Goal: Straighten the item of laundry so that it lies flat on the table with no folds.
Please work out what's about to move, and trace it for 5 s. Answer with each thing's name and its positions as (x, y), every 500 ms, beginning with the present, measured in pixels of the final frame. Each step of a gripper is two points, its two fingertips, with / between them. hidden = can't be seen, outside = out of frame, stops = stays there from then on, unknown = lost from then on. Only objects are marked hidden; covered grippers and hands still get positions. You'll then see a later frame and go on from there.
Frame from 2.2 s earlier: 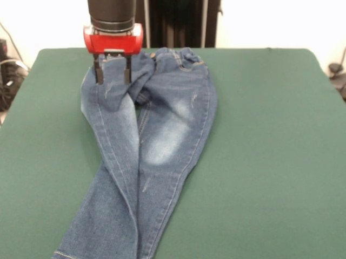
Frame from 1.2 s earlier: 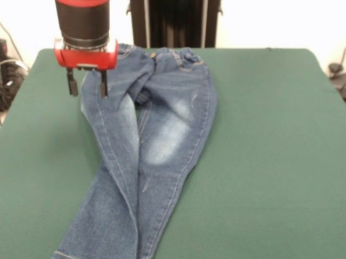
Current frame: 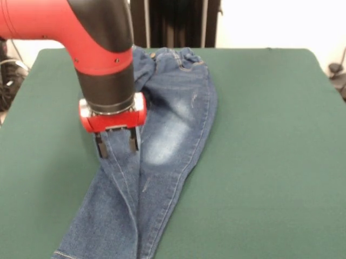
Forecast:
gripper: (133, 151)/(111, 154) (137, 170)/(114, 176) (137, 182)/(113, 189) (136, 187)/(112, 195) (141, 191)/(118, 198) (129, 195)/(128, 195) (128, 195)/(128, 195) (127, 195)/(127, 195) (126, 196)/(126, 196) (126, 196)/(126, 196) (140, 192)/(116, 199)

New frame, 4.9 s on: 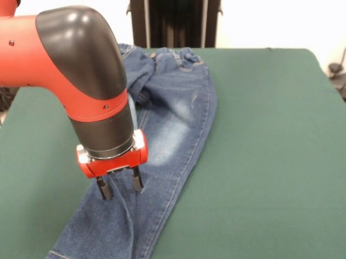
blue jeans: (137, 151) (137, 151) (137, 151) (137, 151) (137, 151) (137, 151) (137, 151) (136, 151) (134, 151) (131, 151) (129, 151)
gripper: (140, 192)/(116, 199) (140, 192)/(116, 199) (140, 192)/(116, 199) (139, 193)/(116, 199) (138, 196)/(114, 203) (135, 200)/(129, 202) (131, 201)/(131, 201) (128, 201)/(128, 201) (106, 199)/(106, 199) (75, 199)/(75, 199) (67, 200)/(67, 200)

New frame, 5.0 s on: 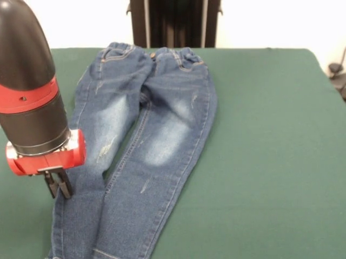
blue jeans: (129, 151) (129, 151) (126, 151) (121, 151) (119, 151) (118, 151) (112, 151) (110, 152) stops
gripper: (67, 200)/(67, 200) (66, 199)/(66, 199) (58, 191)/(58, 191) (35, 179)/(35, 179) (30, 180)/(30, 180) (32, 182)/(32, 182) (10, 184)/(10, 184) (6, 197)/(6, 197) (4, 199)/(4, 199) (6, 199)/(5, 199) (24, 195)/(0, 201)

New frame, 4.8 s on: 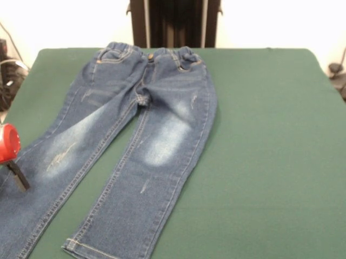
gripper: (17, 197)/(5, 200) (24, 195)/(0, 201) (18, 197)/outside outside outside outside (16, 191)/outside (24, 187)/outside (24, 182)/outside (35, 180)/outside (47, 176)/(11, 182)

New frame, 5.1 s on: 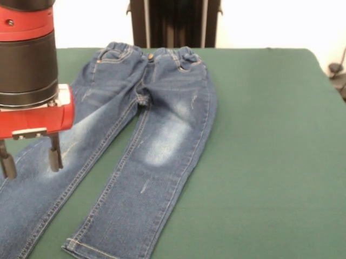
gripper: (51, 174)/(16, 180) (82, 164)/(50, 169) (112, 157)/(81, 160) (115, 156)/(84, 159) (120, 155)/(91, 159) (120, 160)/(90, 164) (99, 176)/(69, 179) (106, 179)/(77, 181) (117, 178)/(88, 181) (130, 177)/(101, 181) (137, 174)/(110, 177)

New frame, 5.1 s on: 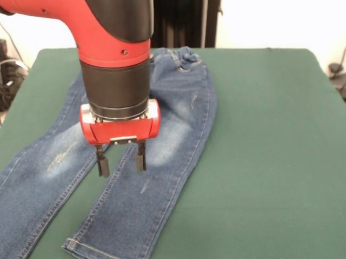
blue jeans: (110, 152) (110, 152) (110, 152) (110, 152) (109, 152) (109, 152) (109, 153) (109, 156) (109, 157) (110, 157) (114, 159)
gripper: (139, 174)/(112, 177) (145, 180)/(120, 183) (154, 185)/(131, 189) (153, 187)/(130, 190) (137, 190)/(137, 190) (137, 191)/(137, 191) (136, 195)/(136, 195) (135, 201)/(135, 201) (135, 203)/(135, 203) (136, 205)/(136, 205) (147, 213)/(147, 213)

